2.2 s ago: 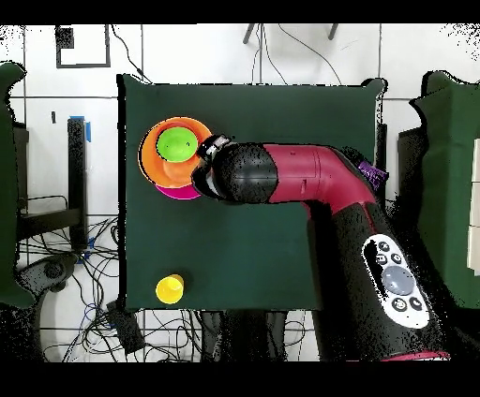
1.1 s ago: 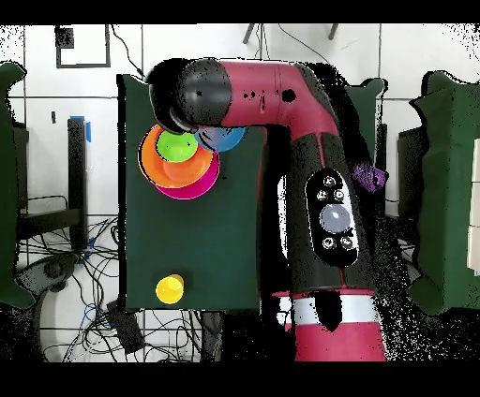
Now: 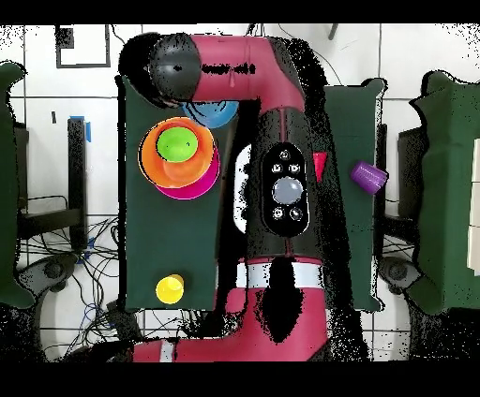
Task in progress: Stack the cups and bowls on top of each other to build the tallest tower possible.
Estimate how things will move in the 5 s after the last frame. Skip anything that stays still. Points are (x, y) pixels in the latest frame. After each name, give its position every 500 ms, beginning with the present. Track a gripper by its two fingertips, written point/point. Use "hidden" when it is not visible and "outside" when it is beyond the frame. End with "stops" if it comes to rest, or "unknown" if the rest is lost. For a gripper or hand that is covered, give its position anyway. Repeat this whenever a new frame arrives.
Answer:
translucent blue bowl: (211, 103) (192, 109) (189, 117) hidden hidden hidden hidden hidden hidden (179, 158) (176, 157)
gripper: (199, 76)/(199, 76) (182, 82)/(182, 82) (186, 87)/(186, 87) (195, 94)/(195, 94) (192, 102)/(192, 102) (180, 108)/(180, 108) (175, 108)/(175, 108) (184, 118)/(184, 118) (191, 130)/(191, 130) (183, 134)/(183, 134) (176, 133)/(176, 133)

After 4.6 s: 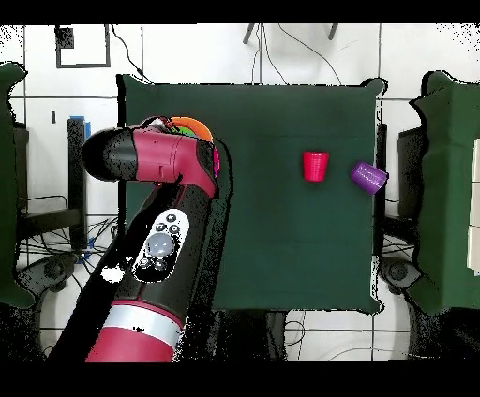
gripper: (181, 134)/(181, 134) (176, 133)/(176, 133) (181, 134)/(181, 134) (185, 135)/(185, 135) (181, 134)/(181, 134) (178, 134)/(178, 134) (179, 133)/(179, 133) (172, 132)/(172, 132) (171, 132)/(171, 132) (172, 131)/(172, 132) (168, 123)/(176, 138)

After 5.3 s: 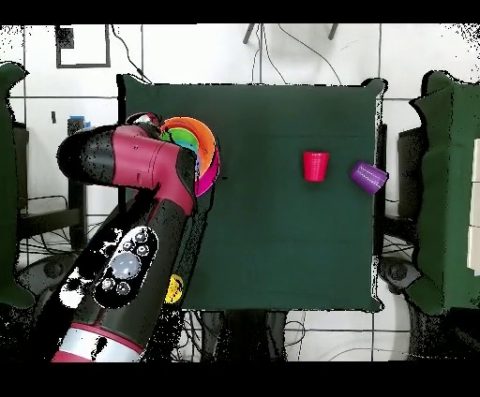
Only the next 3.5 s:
gripper: (168, 122)/(175, 138) (167, 121)/(175, 137) (183, 108)/(190, 126) (237, 96)/(241, 115) (264, 95)/(267, 114) (248, 94)/(252, 113) (223, 95)/(229, 115) (211, 100)/(217, 119)

